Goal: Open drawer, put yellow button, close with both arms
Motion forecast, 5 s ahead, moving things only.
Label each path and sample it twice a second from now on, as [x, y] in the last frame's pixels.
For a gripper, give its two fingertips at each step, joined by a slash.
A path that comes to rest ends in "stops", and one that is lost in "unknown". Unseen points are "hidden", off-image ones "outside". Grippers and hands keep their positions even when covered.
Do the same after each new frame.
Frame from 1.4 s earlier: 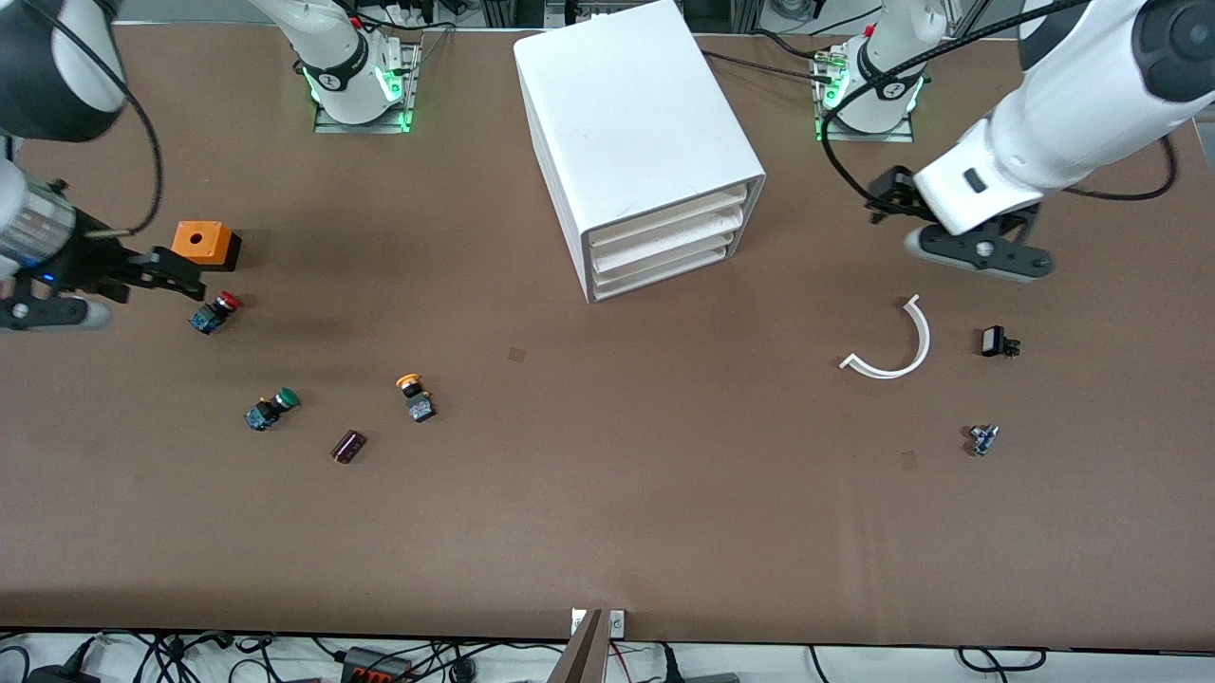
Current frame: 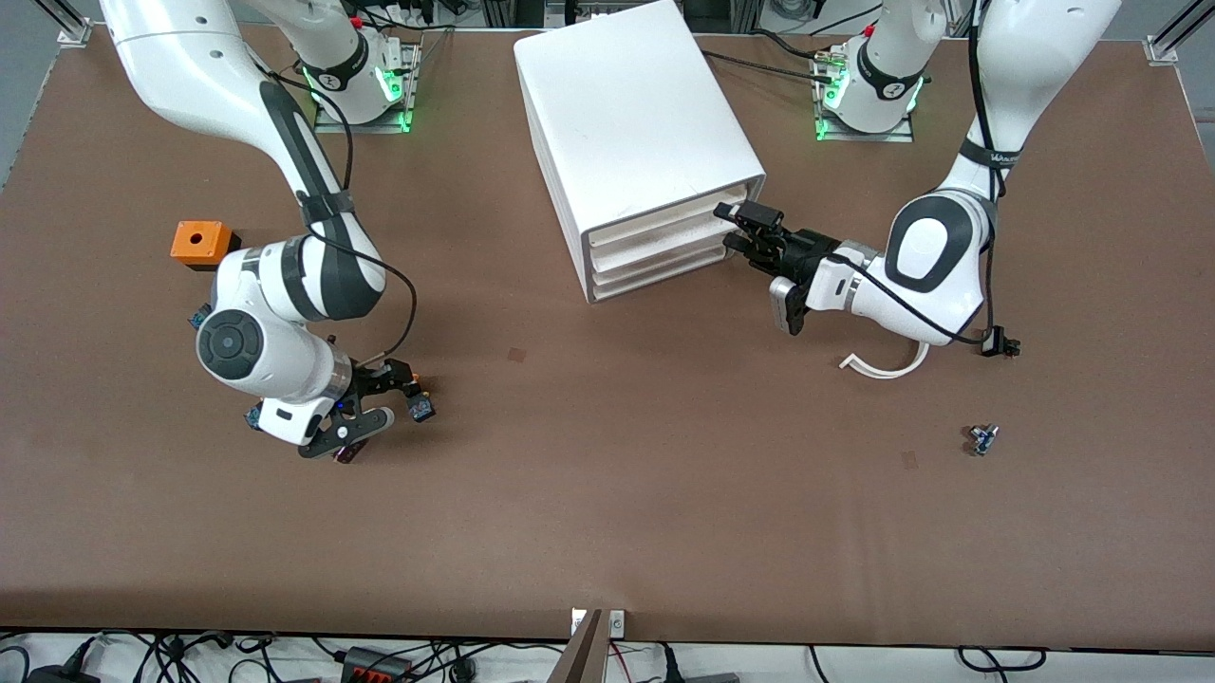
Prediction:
yellow push button: [416, 397] [416, 397] hidden hidden hidden [439, 380] [484, 326] [585, 268] [653, 244] [686, 242] [693, 244]
white drawer: [664, 209] [664, 209] [664, 209] [666, 212] [671, 226] [678, 245] [685, 256] stops
robot's left gripper: [716, 210]/[724, 238] [708, 200]/[711, 224] [704, 205]/[705, 212] [704, 208]/[705, 213] [714, 243]/[715, 249] [731, 282]/[732, 289] [760, 300]/[769, 323] [798, 309]/[829, 321] [883, 326]/[940, 335] [915, 349]/[980, 360] [912, 353]/[977, 362]
robot's right gripper: [351, 409]/[401, 387] [381, 412]/[428, 389] [392, 414]/[437, 392] [403, 411]/[441, 391] [414, 411]/[433, 401] [421, 418]/[444, 405] [467, 357]/[494, 347] [566, 300]/[594, 293] [624, 285]/[651, 278] [659, 275]/[685, 269] [663, 277]/[688, 270]

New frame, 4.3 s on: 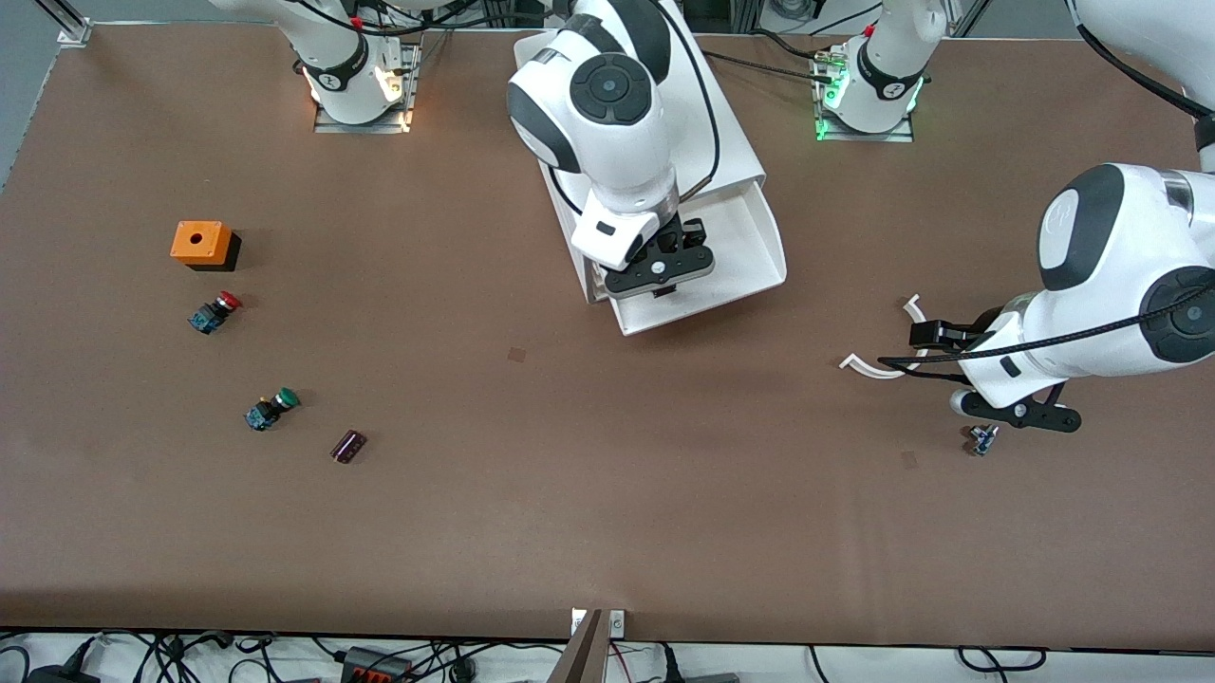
yellow push button: [678, 243] [695, 241] [691, 247] hidden [674, 264] [674, 264] [669, 253] [655, 215] hidden hidden hidden
white drawer: [685, 256] [685, 256] [685, 256] [685, 256] [685, 256] [685, 256] [681, 247] [668, 219] [665, 210] stops
robot's left gripper: [917, 341]/[982, 352] [912, 352]/[976, 363] [910, 355]/[974, 360] [890, 354]/[953, 353] [825, 348]/[885, 337] [738, 340]/[792, 324] [695, 309]/[748, 296] [672, 259]/[725, 249] [661, 243]/[714, 234] [669, 252]/[724, 243] [814, 308]/[879, 305]
robot's right gripper: [645, 281]/[671, 274] [663, 276]/[688, 270] [663, 277]/[688, 271] [651, 281]/[699, 269] [602, 295]/[667, 285] [448, 360]/[517, 356] [296, 384]/[367, 388] [193, 387]/[264, 396] [39, 334]/[115, 343] [10, 302]/[91, 309] [47, 259]/[123, 265]

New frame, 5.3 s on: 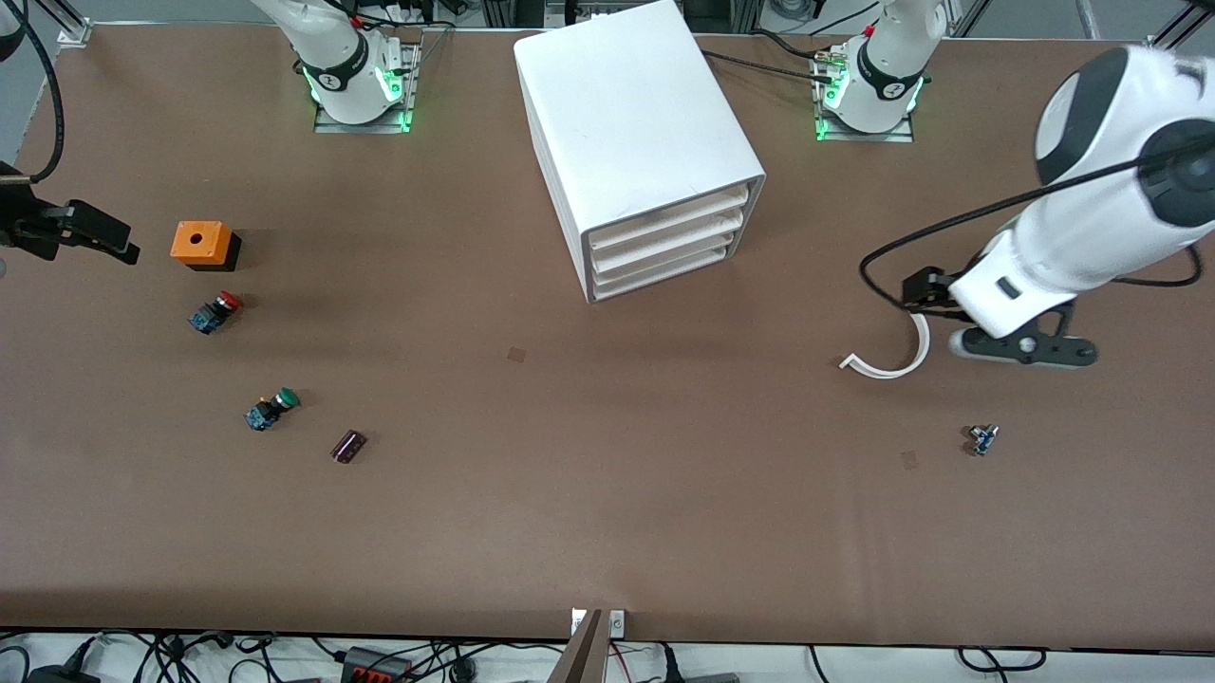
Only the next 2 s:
robot's left gripper: [912, 306]/[983, 314] [969, 279]/[1046, 288] [973, 264]/[1051, 272] stops

